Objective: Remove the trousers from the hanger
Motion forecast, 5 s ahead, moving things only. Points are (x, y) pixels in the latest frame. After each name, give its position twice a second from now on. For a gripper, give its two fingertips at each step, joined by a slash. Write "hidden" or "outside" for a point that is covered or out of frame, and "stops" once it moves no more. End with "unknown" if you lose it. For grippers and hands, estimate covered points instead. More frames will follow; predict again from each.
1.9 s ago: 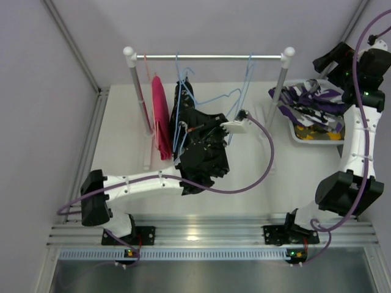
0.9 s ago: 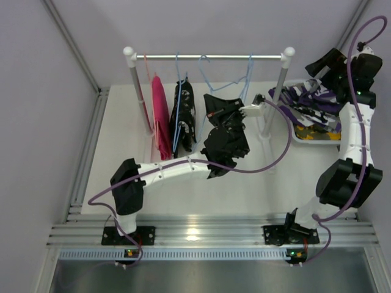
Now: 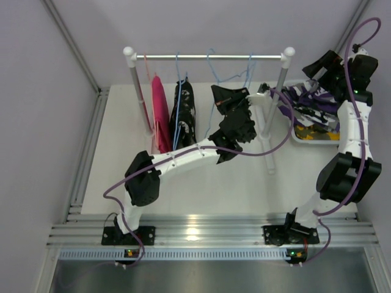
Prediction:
light blue wire hanger: (225, 95) (218, 96) stops
robot's left gripper: (214, 86)/(214, 86) (212, 84)/(216, 90) (211, 83)/(217, 93) (216, 90)/(225, 101) (208, 90)/(230, 102) (178, 97)/(206, 110) (180, 115)/(203, 128) (170, 104)/(189, 110) (155, 96)/(177, 98) (169, 88)/(191, 92) (173, 87)/(192, 90)
robot's right gripper: (305, 69)/(320, 80) (304, 70)/(319, 81) (304, 71)/(318, 82) (303, 72)/(318, 83) (307, 66)/(323, 76) (284, 65)/(308, 66) (261, 100)/(288, 96) (268, 105)/(297, 101) (266, 113)/(293, 109) (262, 117)/(288, 113) (260, 120)/(286, 116)

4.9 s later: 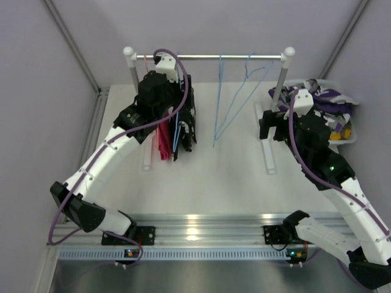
black and white patterned trousers: (184, 117) (184, 117) (187, 117) (186, 116) (185, 115) (187, 116) (189, 119) (189, 127) (188, 137) (187, 137) (190, 136)
light blue wire hanger: (179, 104) (179, 104) (179, 103) (179, 101) (180, 98) (180, 97) (180, 98) (179, 107) (179, 118) stops
robot's left gripper: (172, 88)/(193, 90) (181, 87)/(188, 88) (184, 87)/(184, 87) (183, 85)/(184, 85) (183, 78)/(183, 78) (185, 72)/(186, 72) (187, 74)/(187, 74) (183, 80)/(183, 81) (187, 94)/(188, 95) (186, 90)/(186, 90) (189, 92)/(189, 92)
robot's right gripper: (260, 120)/(286, 116) (259, 119)/(285, 115) (258, 119)/(285, 115) (258, 119)/(284, 114) (258, 119)/(284, 114) (258, 119)/(284, 114) (255, 120)/(281, 115) (251, 121)/(276, 116) (206, 154)/(227, 139) (186, 155)/(210, 140) (176, 155)/(199, 141)

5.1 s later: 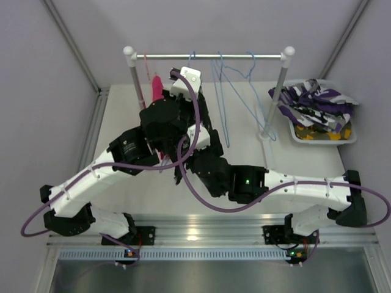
robot's left gripper: (189, 92)/(190, 92) (190, 90)/(190, 90) (191, 88)/(191, 88) (190, 87)/(190, 87) (189, 87)/(190, 87) (189, 87)/(190, 87) (185, 86)/(186, 86) (186, 87)/(186, 87) (184, 89)/(185, 89) (182, 92)/(182, 92) (180, 96)/(181, 96)
robot's right gripper: (177, 153)/(201, 139) (178, 154)/(202, 140) (173, 161)/(195, 145) (176, 163)/(198, 146) (182, 161)/(204, 144) (188, 150)/(211, 136) (180, 150)/(201, 135) (180, 147)/(201, 133) (184, 143)/(199, 132) (186, 142)/(197, 134) (192, 139)/(192, 139)

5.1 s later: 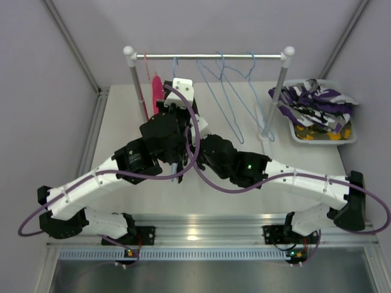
black and white patterned trousers: (186, 136) (190, 140) (193, 141) (195, 141) (196, 141) (200, 148) (199, 150) (196, 148) (193, 142) (192, 138) (193, 136)
light blue wire hanger: (175, 123) (179, 129) (183, 130) (187, 128) (188, 127) (186, 128) (186, 128) (184, 127) (185, 121) (187, 117) (187, 116)
robot's left gripper: (180, 98)/(180, 98) (184, 105)/(184, 105) (187, 107)/(188, 107) (189, 101)/(189, 102) (192, 101)/(192, 101) (187, 104)/(187, 104) (187, 106)/(188, 106) (186, 106)/(186, 106) (187, 98)/(187, 98) (190, 94)/(190, 94) (188, 92)/(188, 92)
robot's right gripper: (193, 141)/(193, 141) (199, 146)/(199, 146) (203, 148)/(203, 148) (206, 146)/(206, 146) (208, 147)/(208, 147) (210, 144)/(210, 144) (211, 142)/(211, 142) (204, 142)/(204, 142) (194, 146)/(198, 143) (186, 146)/(195, 141) (181, 142)/(192, 137)

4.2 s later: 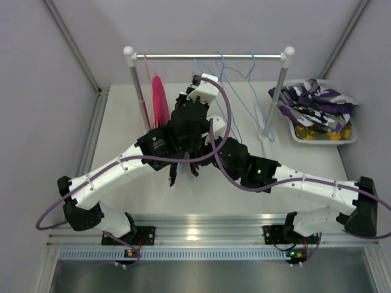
black and white patterned trousers: (192, 139) (192, 137) (193, 135) (193, 134) (195, 141) (193, 150) (195, 157) (198, 158) (203, 159) (231, 167) (274, 177)
light blue wire hanger: (186, 118) (187, 117) (187, 116) (187, 116) (187, 120) (186, 124) (183, 127) (182, 126) (181, 126) (176, 128) (173, 129)
robot's left gripper: (189, 96)/(189, 96) (189, 92)/(189, 92) (187, 93)/(188, 93) (187, 93)/(187, 93) (187, 98)/(187, 98) (185, 102)/(186, 102) (183, 105)/(183, 105) (178, 107)/(179, 107) (178, 107)/(178, 107) (177, 110)/(177, 111) (172, 112)/(172, 112)
robot's right gripper: (188, 147)/(196, 143) (182, 145)/(193, 139) (182, 140)/(194, 135) (189, 136)/(189, 136) (192, 141)/(192, 141) (199, 143)/(199, 143) (208, 143)/(208, 143) (218, 144)/(218, 144) (227, 148)/(227, 148) (243, 153)/(243, 153) (289, 144)/(289, 144)

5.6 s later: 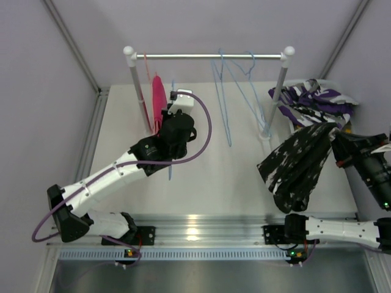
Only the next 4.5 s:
black and white patterned trousers: (298, 164) (341, 140) (336, 113) (331, 85) (332, 92) (333, 100) (334, 108) (335, 114) stops
robot's left gripper: (171, 113)/(171, 113) (172, 114)/(173, 114) (173, 114)/(174, 114) (174, 115)/(175, 115) (178, 117)/(178, 117) stops
robot's right gripper: (329, 129)/(329, 129) (381, 106)/(381, 106) (378, 69)/(378, 69) (386, 41)/(386, 41) outside (369, 36)/(370, 50) (374, 40)/(377, 55) outside (358, 70)/outside (311, 67)/(347, 64)

